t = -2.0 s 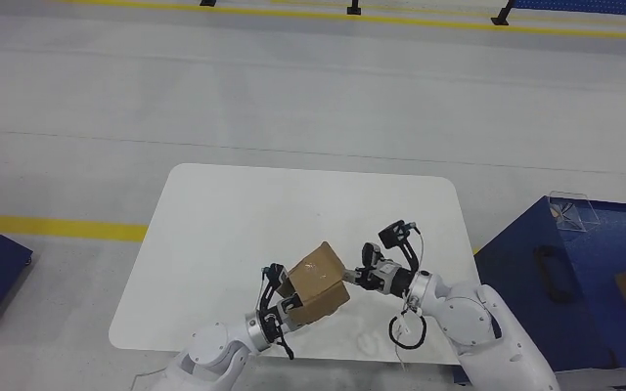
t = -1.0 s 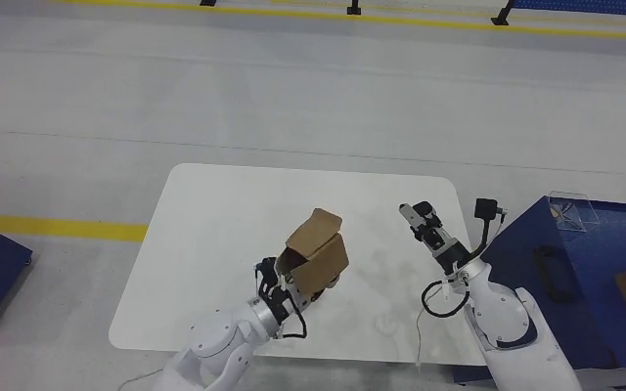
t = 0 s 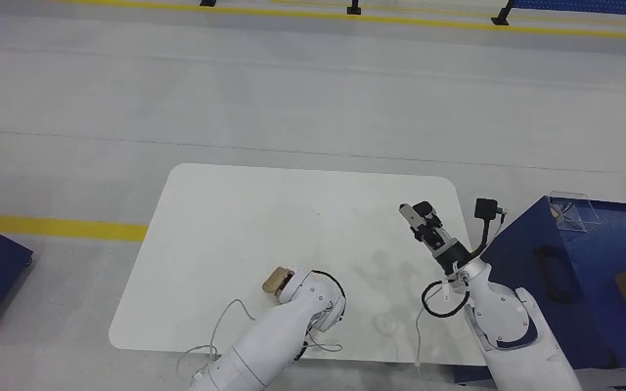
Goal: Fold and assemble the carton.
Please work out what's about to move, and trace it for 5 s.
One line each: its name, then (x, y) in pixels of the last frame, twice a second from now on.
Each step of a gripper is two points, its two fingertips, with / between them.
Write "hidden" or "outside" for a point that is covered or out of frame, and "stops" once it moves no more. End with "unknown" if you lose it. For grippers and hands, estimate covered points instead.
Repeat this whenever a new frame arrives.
brown cardboard carton: (296, 291) (299, 291) (301, 290) (301, 290) (301, 290) (301, 290) (301, 290) (301, 290) (297, 286) (291, 280) (291, 280)
robot's left gripper: (313, 301)/(311, 300) (332, 291)/(286, 252) (319, 289)/(280, 239) (285, 285)/(263, 232) (256, 328)/(283, 280) (265, 330)/(296, 285) (269, 323)/(298, 279) (288, 298)/(288, 248) (292, 299)/(286, 251) (292, 300)/(287, 252) (280, 289)/(255, 258)
robot's right gripper: (402, 207)/(413, 207) (402, 207)/(413, 207) (402, 207)/(413, 207) (370, 208)/(379, 225) (322, 252)/(362, 249) (303, 280)/(346, 270) (299, 258)/(339, 254) (331, 292)/(368, 279) (314, 271)/(353, 263) (309, 255)/(348, 255) (295, 260)/(337, 252)

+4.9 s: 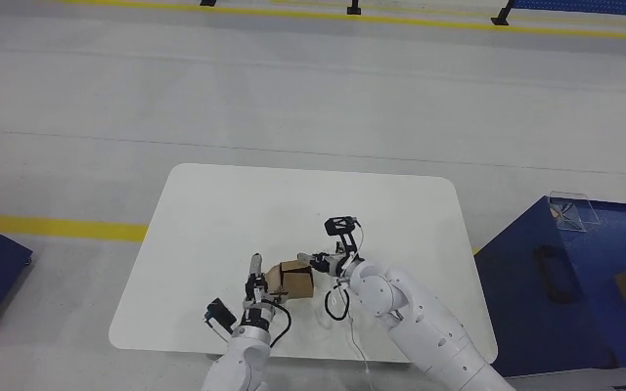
brown cardboard carton: (291, 280) (291, 280) (290, 281) (289, 281) (286, 280) (292, 278) (303, 278) (308, 278) (309, 277) (313, 277) (317, 276)
robot's left gripper: (279, 288)/(255, 253) (272, 289)/(247, 258) (275, 298)/(244, 271) (272, 297)/(238, 274) (259, 288)/(225, 270) (262, 276)/(227, 264) (284, 280)/(254, 258) (292, 280)/(262, 256) (279, 278)/(284, 248) (275, 290)/(296, 259) (303, 291)/(314, 267)
robot's right gripper: (296, 256)/(337, 250) (289, 261)/(332, 251) (289, 257)/(333, 243) (287, 262)/(332, 245) (287, 264)/(331, 247) (287, 262)/(331, 247) (322, 238)/(364, 236) (328, 234)/(366, 237) (324, 244)/(366, 244) (323, 251)/(366, 250) (335, 242)/(379, 243)

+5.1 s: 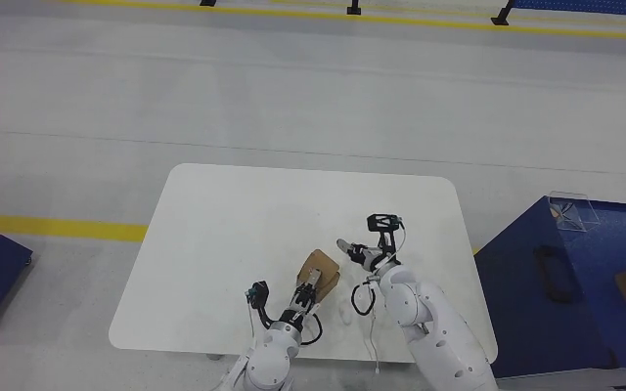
robot's right gripper: (336, 241)/(380, 242) (328, 245)/(373, 241) (328, 245)/(373, 242) (320, 250)/(363, 244) (327, 243)/(371, 239) (324, 249)/(367, 243) (323, 252)/(365, 245) (320, 253)/(363, 246) (321, 255)/(364, 247) (323, 248)/(366, 243) (321, 253)/(364, 247)

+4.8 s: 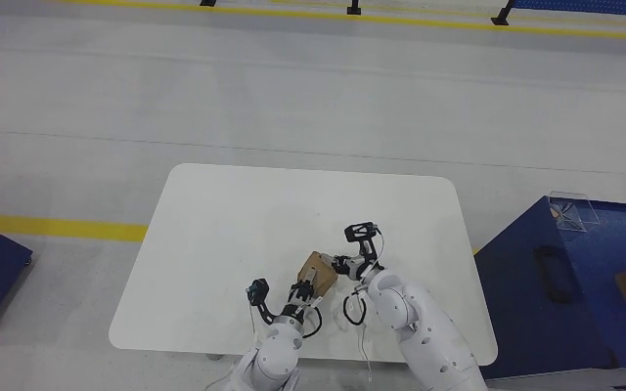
robot's left gripper: (303, 287)/(313, 267) (302, 286)/(312, 266) (271, 267)/(303, 256) (286, 265)/(335, 291) (296, 263)/(336, 286) (309, 264)/(333, 273) (295, 280)/(311, 267) (301, 258)/(321, 255) (314, 259)/(328, 259) (317, 258)/(317, 258) (316, 261)/(317, 261)
robot's right gripper: (319, 256)/(361, 248) (321, 254)/(364, 248) (330, 245)/(372, 244) stops

